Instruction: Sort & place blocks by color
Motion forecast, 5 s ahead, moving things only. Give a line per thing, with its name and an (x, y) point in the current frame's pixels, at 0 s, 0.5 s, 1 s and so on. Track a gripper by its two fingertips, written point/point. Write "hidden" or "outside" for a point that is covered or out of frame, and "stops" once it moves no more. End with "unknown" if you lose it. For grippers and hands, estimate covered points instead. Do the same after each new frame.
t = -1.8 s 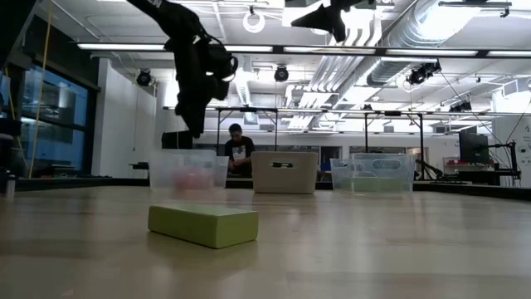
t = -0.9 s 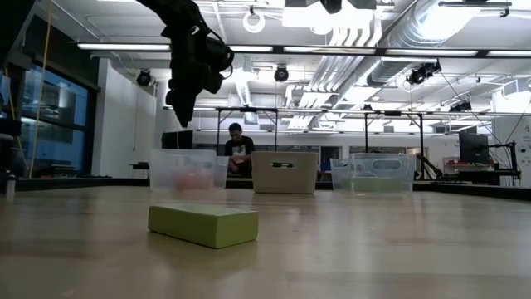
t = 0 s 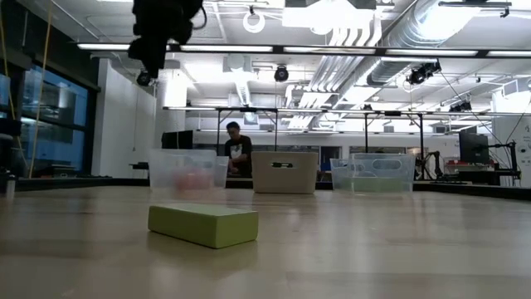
green rectangular block: (203, 225) (203, 225) (203, 225) (203, 225) (205, 225) (208, 224) (211, 223) (213, 223) (222, 223) (236, 221) (268, 219)
robot's left gripper: (155, 79)/(160, 72) (150, 52)/(154, 45) stops
robot's right gripper: outside outside/(233, 29) (204, 87)/(242, 122) (177, 140)/(225, 169) (168, 167)/(221, 191) (174, 225)/(228, 237) (203, 237)/(242, 243) (206, 240)/(247, 248) (218, 240)/(261, 247) (228, 239)/(271, 247) (263, 235)/(293, 239)

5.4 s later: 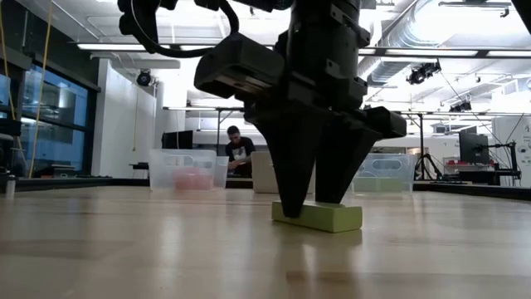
green rectangular block: (317, 216) (316, 215) (306, 184) (293, 117) (314, 86) (348, 100) (366, 130) (367, 152) (367, 166) (368, 177) (368, 177)
robot's right gripper: (311, 243)/(334, 240) (311, 242)/(327, 239) (294, 200)/(310, 201) (275, 115)/(288, 118) (303, 83)/(309, 83) (348, 95)/(352, 92) (358, 132)/(363, 130) (363, 155)/(369, 155) (359, 173)/(365, 173) (361, 175)/(369, 175) (352, 163)/(365, 164)

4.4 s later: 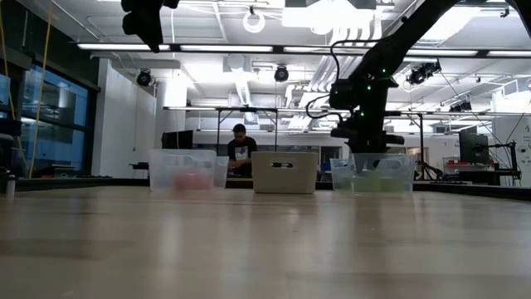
robot's left gripper: (157, 51)/(160, 44) (157, 51)/(160, 44) (162, 33)/(164, 24) outside (148, 27)/(145, 10) (119, 30)/(110, 13) (126, 45)/(117, 29) (141, 77)/(136, 63) stops
robot's right gripper: (360, 175)/(367, 175) (352, 169)/(366, 169) (339, 127)/(349, 129) (320, 73)/(326, 78) (288, 17)/(292, 27) outside/(282, 4) outside outside outside outside (426, 42)/(422, 56)

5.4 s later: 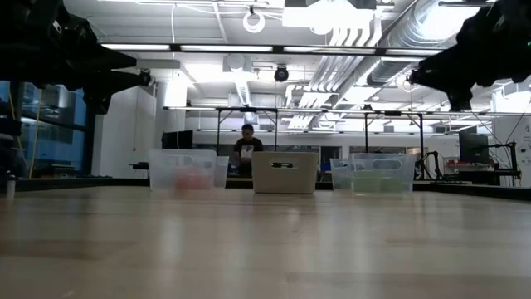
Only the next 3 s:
robot's right gripper: (419, 67)/(413, 79) (411, 78)/(406, 91) stops

